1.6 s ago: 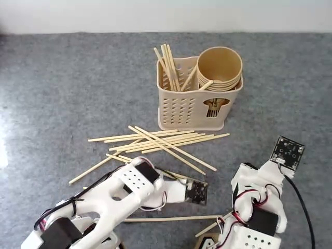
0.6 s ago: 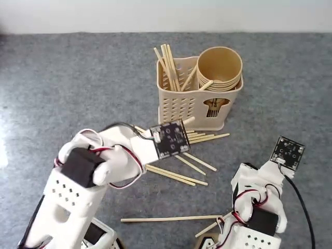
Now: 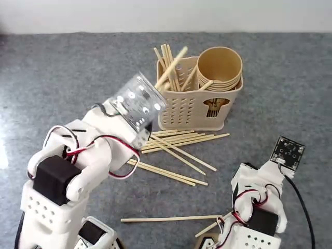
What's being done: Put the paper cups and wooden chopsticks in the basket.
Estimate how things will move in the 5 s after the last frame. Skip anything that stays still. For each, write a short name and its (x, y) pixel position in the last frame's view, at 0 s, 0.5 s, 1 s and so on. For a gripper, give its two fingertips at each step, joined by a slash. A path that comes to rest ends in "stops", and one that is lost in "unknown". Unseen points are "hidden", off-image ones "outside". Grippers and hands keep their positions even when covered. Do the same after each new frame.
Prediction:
wooden chopstick: (146, 96) (160, 59) (172, 34) (183, 64) (187, 78) stops
wooden chopstick: (134, 123) (146, 140) (152, 154) (136, 153) (129, 153) stops
left gripper: (147, 92)/(153, 96) (160, 49)/(166, 52) (172, 15)/(180, 18) (179, 19)/(194, 25) (168, 29)/(190, 38) (135, 52)/(159, 59) (100, 84)/(122, 88) (87, 114)/(106, 116) (84, 140)/(100, 141) (84, 157)/(97, 159) (86, 160)/(98, 162)
right gripper: (245, 164)/(251, 166) (245, 164)/(251, 166) (244, 164)/(250, 166) (241, 164)/(248, 166) (240, 165)/(246, 167) (240, 167)/(246, 169) (242, 165)/(252, 168) (248, 167)/(259, 171) (254, 172)/(266, 179) (259, 176)/(272, 185) (261, 177)/(274, 189)

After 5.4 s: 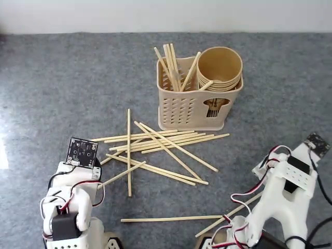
wooden chopstick: (237, 210) (237, 209) (237, 208) (242, 202) (261, 172) (266, 110) (233, 50) (199, 61) (186, 79) stops
right gripper: (262, 178)/(275, 190) (266, 182)/(275, 190) (268, 183)/(272, 187) (271, 175)/(275, 179) (287, 144)/(293, 148) (292, 77)/(300, 82) (258, 17)/(267, 21) (214, 21)/(227, 22) (198, 69)/(214, 69) (211, 115)/(225, 116) (219, 137)/(230, 138)

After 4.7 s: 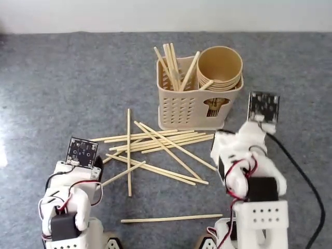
wooden chopstick: (129, 153) (129, 153) (129, 153) (129, 153) (123, 154) (104, 149) (93, 142) hidden hidden hidden (72, 148)
wooden chopstick: (103, 185) (103, 185) (103, 185) (103, 185) (103, 186) (104, 193) stops
left gripper: (85, 157)/(100, 159) (88, 153)/(104, 160) (101, 142)/(118, 149) (119, 129)/(136, 132) (118, 127)/(123, 128) (111, 120)/(116, 121) (105, 96)/(110, 98) (114, 109)/(120, 116) (123, 122)/(131, 133) (130, 133)/(139, 147) (130, 133)/(136, 143)
right gripper: (218, 131)/(231, 132) (220, 141)/(229, 143) (222, 149)/(228, 150) stops

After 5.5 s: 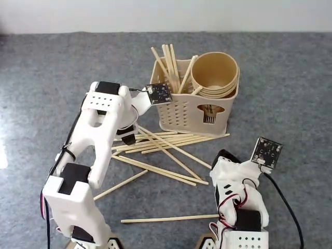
wooden chopstick: (183, 83) (191, 77) stops
wooden chopstick: (183, 83) (191, 77) stops
beige plastic basket: (195, 98) (201, 93) stops
stack of brown paper cups: (214, 80) (224, 74) (223, 75) stops
left gripper: (125, 134)/(131, 145) (130, 131)/(137, 143) (123, 147)/(131, 161) (116, 164)/(124, 179) (116, 178)/(123, 196) (117, 179)/(121, 186) (120, 182)/(123, 189) (120, 184)/(123, 191) (118, 182)/(120, 188) (121, 182)/(126, 193) (124, 184)/(127, 192)

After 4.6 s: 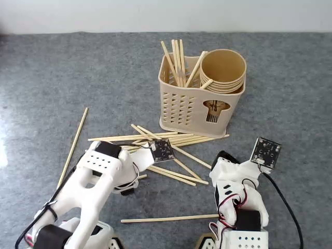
wooden chopstick: (100, 189) (100, 191) hidden hidden (117, 60) (150, 51) (170, 66) (177, 77) (187, 80) (190, 79) (190, 79)
left gripper: (122, 182)/(127, 195) (124, 185)/(127, 192) (114, 165)/(116, 171) (106, 126)/(111, 130) (112, 55)/(118, 55) (140, 32)/(147, 32) (164, 46)/(170, 46) (170, 61)/(182, 64) (140, 64)/(163, 67) (78, 97)/(96, 96) (53, 137)/(65, 134)
right gripper: (220, 151)/(226, 153) (220, 153)/(226, 154) (220, 153)/(226, 154) (220, 153)/(226, 154) (220, 153)/(226, 154) (220, 153)/(226, 154) (220, 153)/(226, 154) (220, 153)/(226, 154) (220, 153)/(226, 154) (212, 155)/(217, 156) (197, 173)/(203, 170)

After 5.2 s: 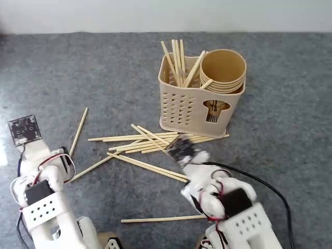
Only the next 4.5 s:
wooden chopstick: (172, 218) (172, 218) (172, 218) (172, 218) (172, 218) (172, 218) (172, 218) (172, 218) (174, 215) (182, 203)
left gripper: (54, 151)/(64, 148) (56, 155)/(66, 151) (56, 155)/(66, 151) (56, 155)/(66, 151) (53, 156)/(63, 152) (44, 159)/(54, 155) (43, 159)/(53, 155) (44, 159)/(53, 155) (44, 158)/(54, 154) (47, 157)/(56, 154)
right gripper: (190, 185)/(197, 178) (179, 216)/(182, 204) (171, 224)/(172, 210) (169, 226)/(169, 212) (170, 225)/(171, 212) (173, 223)/(173, 213) (175, 222)/(175, 215) (177, 220)/(177, 215) (178, 217)/(179, 212) (183, 205)/(184, 201)

